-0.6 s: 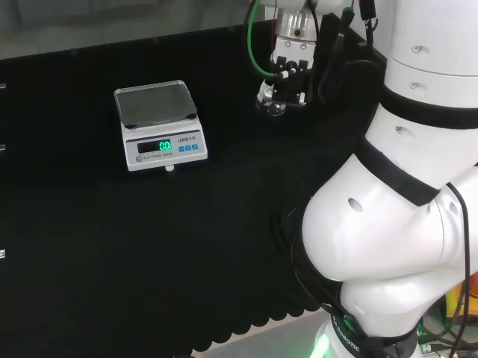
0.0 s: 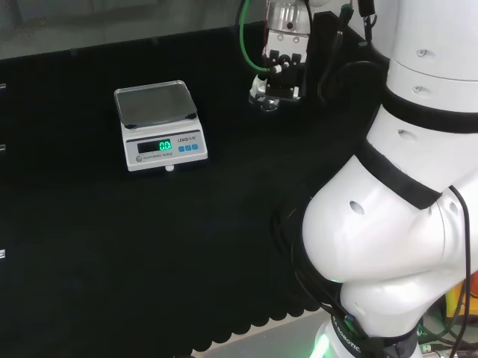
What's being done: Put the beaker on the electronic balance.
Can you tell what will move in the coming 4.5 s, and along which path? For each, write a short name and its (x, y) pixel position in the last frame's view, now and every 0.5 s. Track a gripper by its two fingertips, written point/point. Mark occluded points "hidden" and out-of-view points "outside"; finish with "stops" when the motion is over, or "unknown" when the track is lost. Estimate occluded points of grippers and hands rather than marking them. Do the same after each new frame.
clear glass beaker: (270, 94) (254, 88) (237, 81) (211, 77) (185, 73) (173, 83) (164, 97) (157, 105) (154, 103) (154, 102)
robot gripper: (255, 98)/(291, 97) (238, 92)/(274, 90) (221, 86)/(257, 84) (196, 82)/(232, 78) (171, 78)/(207, 73) (160, 85)/(194, 81) (151, 95)/(184, 92) (145, 101)/(178, 98) (141, 93)/(177, 88) (137, 83)/(176, 76)

